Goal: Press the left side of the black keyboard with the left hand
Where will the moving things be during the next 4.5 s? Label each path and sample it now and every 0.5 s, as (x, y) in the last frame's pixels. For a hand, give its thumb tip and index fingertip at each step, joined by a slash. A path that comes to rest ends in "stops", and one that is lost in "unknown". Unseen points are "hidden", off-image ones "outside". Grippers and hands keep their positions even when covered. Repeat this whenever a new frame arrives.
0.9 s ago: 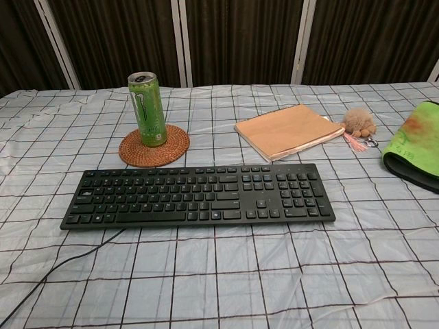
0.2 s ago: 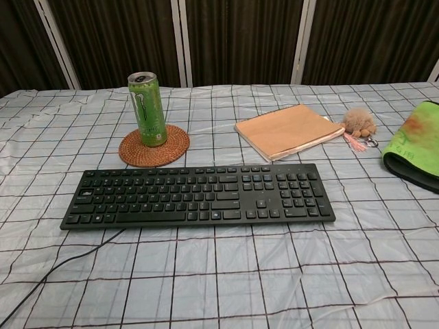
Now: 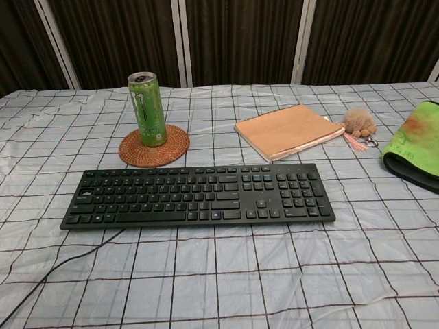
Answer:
left robot hand: outside outside (1, 145)/(50, 117) (66, 174)/(111, 156) (92, 190)/(133, 175) (107, 200)/(145, 189) (108, 205)/(144, 196) (108, 206)/(145, 197) outside outside

